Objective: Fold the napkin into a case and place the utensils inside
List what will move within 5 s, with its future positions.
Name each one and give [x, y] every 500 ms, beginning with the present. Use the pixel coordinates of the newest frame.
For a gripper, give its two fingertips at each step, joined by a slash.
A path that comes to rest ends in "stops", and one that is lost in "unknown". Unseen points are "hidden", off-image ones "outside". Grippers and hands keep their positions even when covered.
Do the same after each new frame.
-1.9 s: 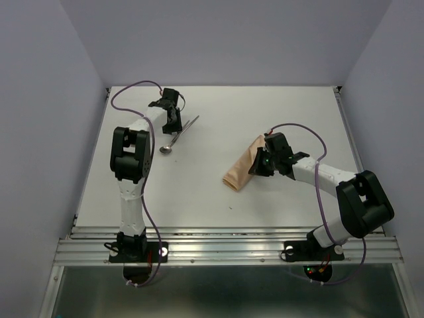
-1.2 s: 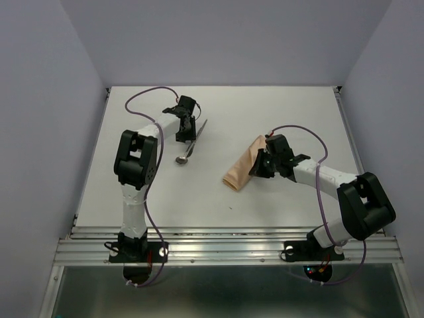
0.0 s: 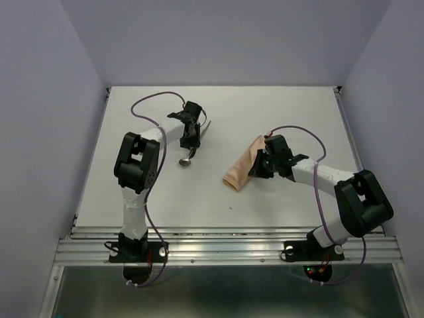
metal spoon: [192, 148] [189, 146] [186, 145] [193, 144] [206, 142] [220, 151] [206, 142] [214, 143] [228, 147] [233, 157] [233, 164]
robot's left gripper: [191, 148]/[196, 148] [188, 147]/[191, 147] [186, 146]/[187, 146] [185, 146]/[185, 146] [200, 136]/[200, 136] [228, 153]/[228, 153] [205, 140]/[205, 140] [206, 139]/[206, 139] [227, 143]/[227, 143] [238, 162]/[238, 162] [236, 167]/[236, 167]
robot's right gripper: [247, 174]/[248, 175] [247, 175]/[248, 175] [247, 176]/[248, 176] [246, 177]/[247, 177] [249, 163]/[251, 164] [262, 142]/[263, 143] [234, 171]/[234, 172] [230, 179]/[231, 179] [267, 131]/[268, 132] [270, 140]/[271, 140] [268, 139]/[269, 140]

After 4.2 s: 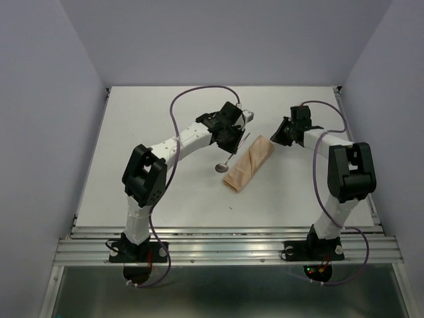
metal spoon: [233, 153] [233, 160] [233, 167] [233, 170] [236, 168] [239, 166] [240, 164] [241, 160] [242, 158] stops
robot's left gripper: [236, 152]/[236, 152] [237, 164]/[237, 164] [234, 170]/[234, 170] [234, 172]/[234, 172] [238, 169]/[238, 169] [242, 167]/[242, 167] [243, 165]/[243, 165] [243, 161]/[243, 161] [245, 158]/[245, 158] [244, 157]/[244, 157] [242, 156]/[245, 158]

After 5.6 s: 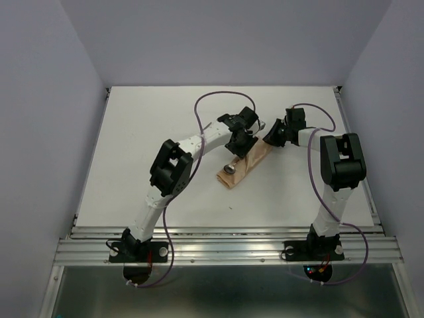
metal knife: [195, 138] [195, 138] [195, 138] [195, 138] [196, 139] [212, 154] [227, 169] [227, 176] [227, 181] [227, 181] [231, 178]
robot's left gripper: [236, 154]/[243, 159] [209, 135]/[220, 139] [191, 135]/[202, 138] [194, 137]/[196, 138] [196, 139]/[196, 139] [212, 138]/[212, 138] [232, 169]/[232, 169] [228, 176]/[228, 176] [229, 182]/[229, 182] [229, 181]/[229, 181] [233, 177]/[233, 177]

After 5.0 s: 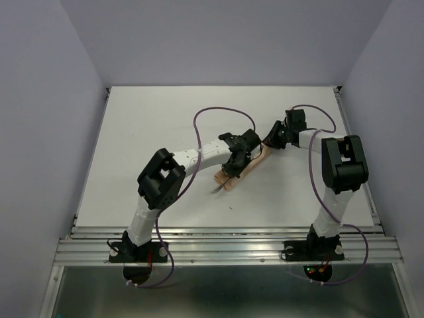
metal knife: [231, 178] [241, 169] [242, 170] [240, 171] [240, 171] [241, 171] stops
robot's left gripper: [233, 177]/[233, 177] [241, 172]/[241, 172] [244, 171]/[244, 171] [240, 171]/[242, 173] [237, 175]/[238, 176] [239, 175]/[239, 175] [243, 172]/[243, 172] [243, 172]/[244, 173] [239, 170]/[244, 173] [229, 164]/[235, 167] [206, 137]/[212, 138]
robot's right gripper: [263, 143]/[265, 145] [261, 145]/[263, 146] [260, 145]/[262, 147] [259, 146]/[261, 147] [259, 146]/[261, 147] [259, 146]/[261, 147] [258, 146]/[260, 147] [258, 146]/[260, 147] [260, 147]/[262, 148] [272, 144]/[275, 145] [286, 134]/[305, 144]

